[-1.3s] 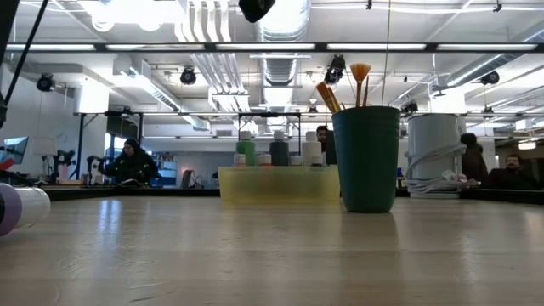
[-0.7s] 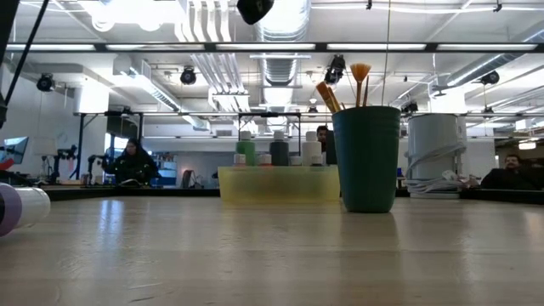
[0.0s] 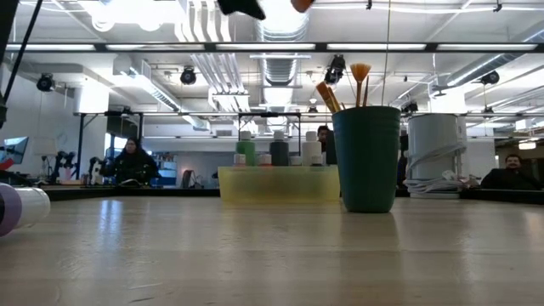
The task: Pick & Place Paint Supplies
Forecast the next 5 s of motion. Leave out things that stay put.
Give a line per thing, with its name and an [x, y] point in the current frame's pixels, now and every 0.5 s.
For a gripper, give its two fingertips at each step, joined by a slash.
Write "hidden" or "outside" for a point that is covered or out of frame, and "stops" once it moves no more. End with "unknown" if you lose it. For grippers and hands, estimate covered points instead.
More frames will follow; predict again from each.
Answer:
orange paint bottle: [303, 1] [299, 49] [295, 98] [292, 140] [291, 156] [291, 167] [292, 172] [292, 175] stops
robot's left gripper: [261, 16]/outside [211, 0]/outside outside [185, 2]/outside stops
robot's right gripper: outside [327, 26]/[331, 33] [310, 96]/[313, 100] [289, 124]/[296, 126] [286, 145]/[295, 147] [286, 155]/[294, 156] [290, 162]/[299, 162] [285, 164]/[293, 164] [286, 164]/[294, 165] stops

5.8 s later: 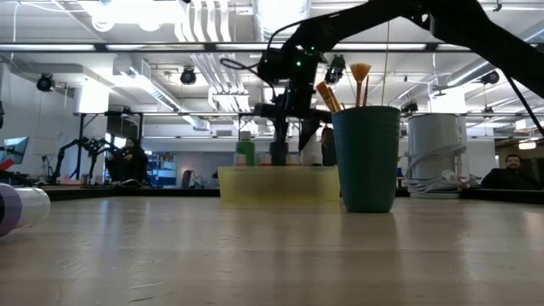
robot's left gripper: [186, 1]/outside [176, 7]/[180, 2] [159, 2]/outside outside outside outside outside outside outside outside outside
robot's right gripper: [281, 150]/[299, 151] [281, 105]/[293, 108] [298, 24]/[306, 30] outside outside/[319, 5] [303, 11]/[308, 17] [343, 4]/[344, 7] [413, 10]/[413, 10] [455, 6]/[455, 6] [464, 22]/[464, 22] [465, 24]/[465, 24]

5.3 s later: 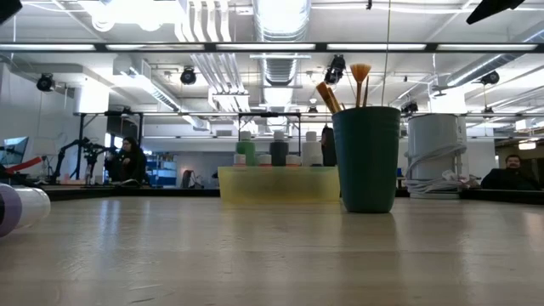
pink-red paint bottle: hidden hidden hidden hidden hidden [15, 123] [157, 114] [241, 113] [264, 122] [261, 136] [255, 151]
robot's left gripper: outside outside outside outside outside outside [150, 95]/[160, 84] [233, 94]/[240, 85] [249, 105]/[255, 99] [247, 116]/[253, 113] [239, 134]/[243, 132]

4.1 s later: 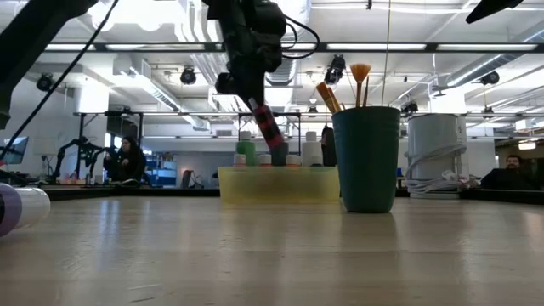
pink-red paint bottle: [266, 124] [260, 139] [254, 154] [249, 167] [248, 171] [248, 173] [249, 174] [250, 175] stops
robot's left gripper: [252, 107]/[257, 102] [242, 118]/[247, 115] [239, 138]/[243, 137] [240, 149]/[245, 149] [240, 154]/[245, 154] [240, 154]/[245, 154] [239, 156]/[244, 155] [238, 159]/[243, 159] [240, 160]/[248, 159] [241, 160]/[248, 159] [223, 153]/[231, 153]

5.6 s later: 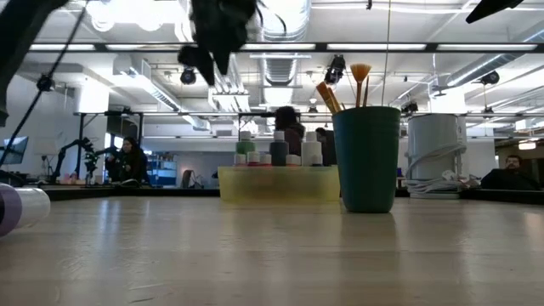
purple paint bottle: [8, 209] [8, 209] [8, 209] [8, 209] [8, 209] [8, 209] [6, 209] [4, 210] [1, 209] [1, 210] [25, 206]
robot's left gripper: [209, 86]/[221, 76] [179, 15]/outside outside outside outside/[56, 62] outside outside outside outside outside outside

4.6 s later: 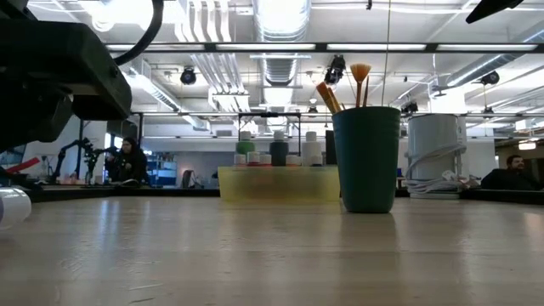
purple paint bottle: [2, 210] [31, 205] [136, 151] [267, 76] hidden hidden hidden [192, 0] stops
robot's left gripper: outside outside [113, 187]/[145, 175] [292, 33]/[305, 7] outside outside outside outside [211, 8]/outside stops
robot's right gripper: [465, 24]/[465, 24] [465, 24]/[465, 24] [465, 24]/[465, 24] [465, 24]/[465, 24] [461, 20]/[461, 20] outside outside outside outside outside outside

